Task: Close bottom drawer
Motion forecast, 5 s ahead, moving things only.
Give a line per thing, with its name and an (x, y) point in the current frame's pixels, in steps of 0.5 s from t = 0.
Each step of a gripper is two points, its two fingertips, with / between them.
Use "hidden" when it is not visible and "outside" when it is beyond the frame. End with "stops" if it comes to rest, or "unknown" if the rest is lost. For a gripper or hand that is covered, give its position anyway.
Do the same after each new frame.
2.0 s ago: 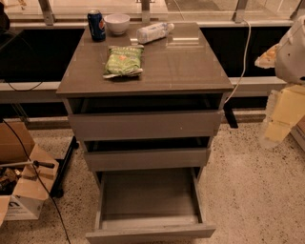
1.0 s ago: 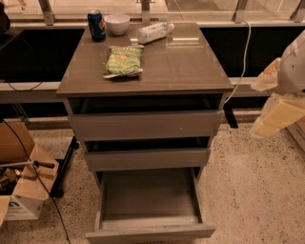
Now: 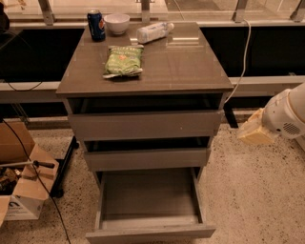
robot gripper with yellow fingers: (237, 133)/(239, 139) (231, 140)/(234, 145) (224, 156)/(226, 162) (217, 177)/(219, 184) (212, 190)/(213, 196) (207, 196)/(208, 202) (201, 212)/(202, 218) (199, 217)/(201, 223) (197, 222)/(199, 228) (195, 228)/(197, 233) (192, 234)/(194, 239)

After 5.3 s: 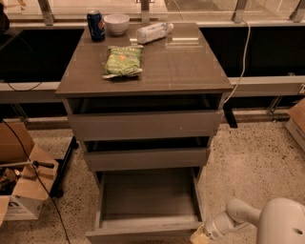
grey bottom drawer: (150, 207) (150, 197) (150, 193) (150, 192) (150, 188) (149, 183) (149, 181) (149, 179) (149, 177) (149, 174) (149, 172)
robot gripper with yellow fingers: (191, 238)/(193, 242) (188, 229)/(190, 234) (186, 226)/(188, 231) (176, 214)/(178, 219) (172, 208)/(174, 213) (170, 202)/(171, 206) (169, 201)/(171, 205) (169, 195)/(171, 198) (169, 193)/(171, 196) (170, 189)/(170, 201) (174, 179)/(170, 213)

